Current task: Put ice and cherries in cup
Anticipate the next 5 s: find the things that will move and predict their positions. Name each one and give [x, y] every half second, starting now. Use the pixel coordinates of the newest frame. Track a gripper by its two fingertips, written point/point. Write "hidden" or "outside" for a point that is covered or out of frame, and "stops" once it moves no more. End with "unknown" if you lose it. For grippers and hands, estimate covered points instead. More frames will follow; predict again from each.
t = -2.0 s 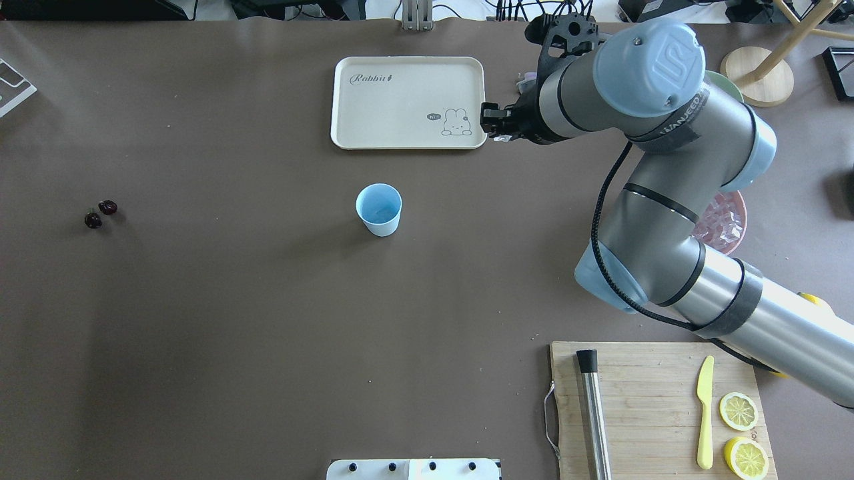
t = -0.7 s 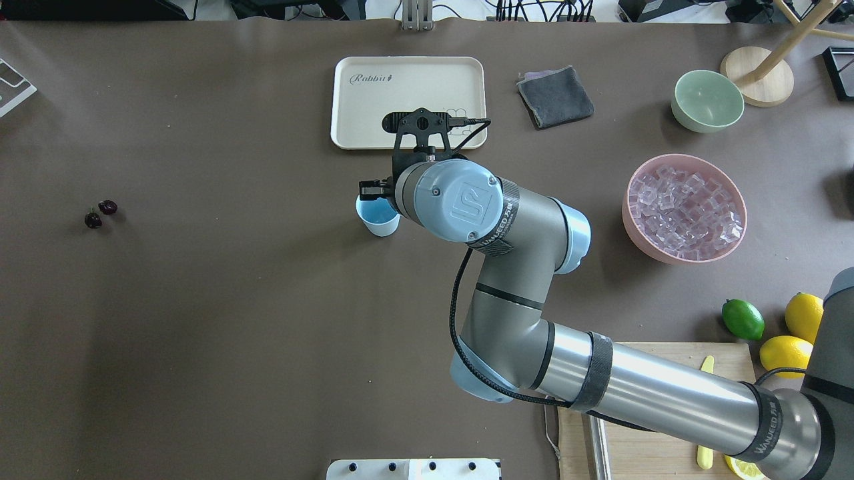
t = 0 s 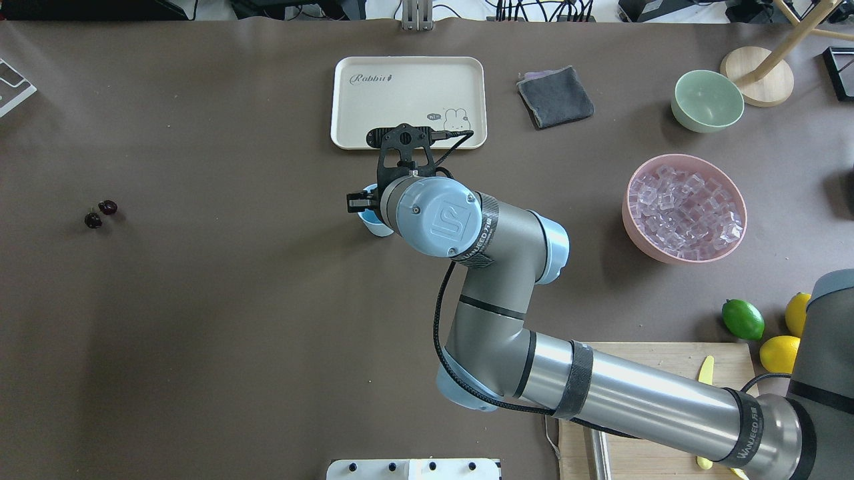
robot's left gripper: outside outside outside outside outside outside outside/[15, 125] [28, 161]/[67, 171] [52, 186]/[87, 205] [72, 178]/[106, 199] [95, 190]/[125, 210]
robot's right gripper: [374, 195]/[389, 194] [365, 189]/[381, 188] [365, 166]/[409, 165] [418, 135]/[467, 137] [524, 110]/[575, 112] [625, 107]/[679, 104] [764, 113]/[817, 104] outside outside stops

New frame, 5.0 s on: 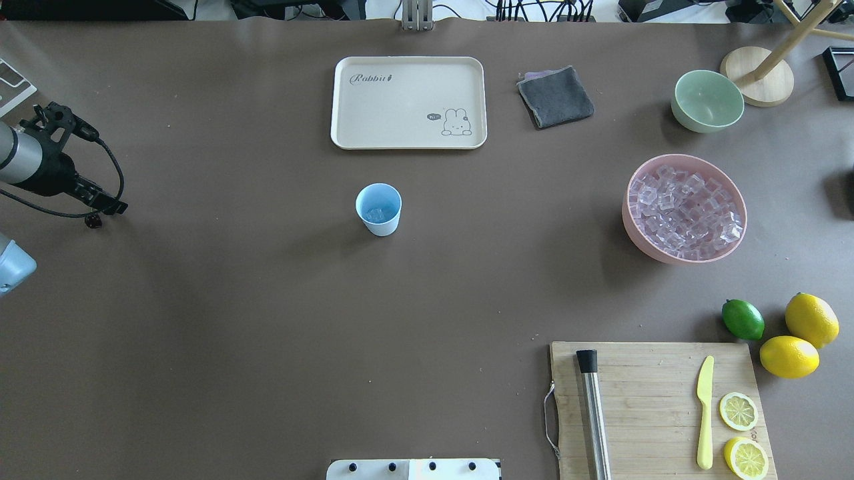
pair of dark cherries: [100, 213] [100, 213] [100, 213] [103, 212] [117, 195] [167, 178] [255, 173] [333, 185] [370, 199] [375, 199] [382, 210]
robot's left gripper: [95, 189]/[125, 210] [97, 195]/[122, 213] [101, 197]/[121, 212] [108, 202]/[115, 208] [114, 183]/[121, 189] [150, 153]/[155, 157] [242, 135]/[248, 138] [332, 167]/[339, 169] [370, 181]/[376, 184] [374, 183]/[381, 185] [361, 175]/[387, 186]

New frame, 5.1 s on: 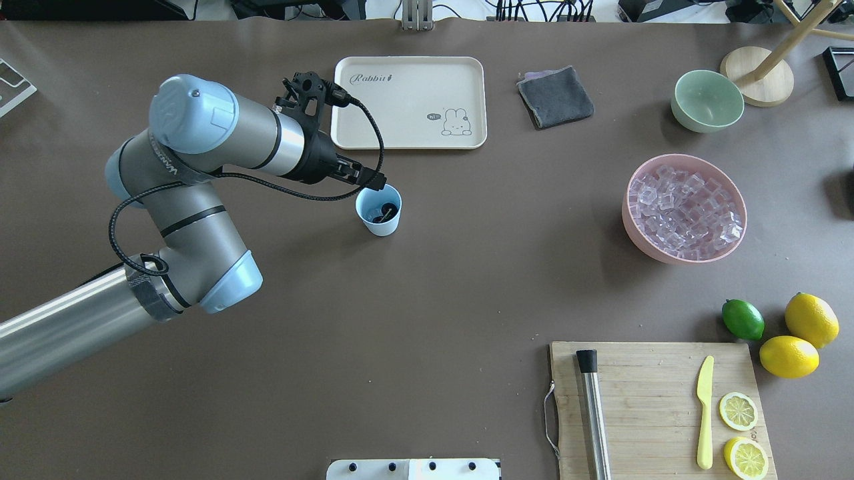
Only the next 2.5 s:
robot's left gripper: [349, 170]/[381, 182] [247, 141]/[288, 151] [108, 125]/[150, 131] outside outside outside

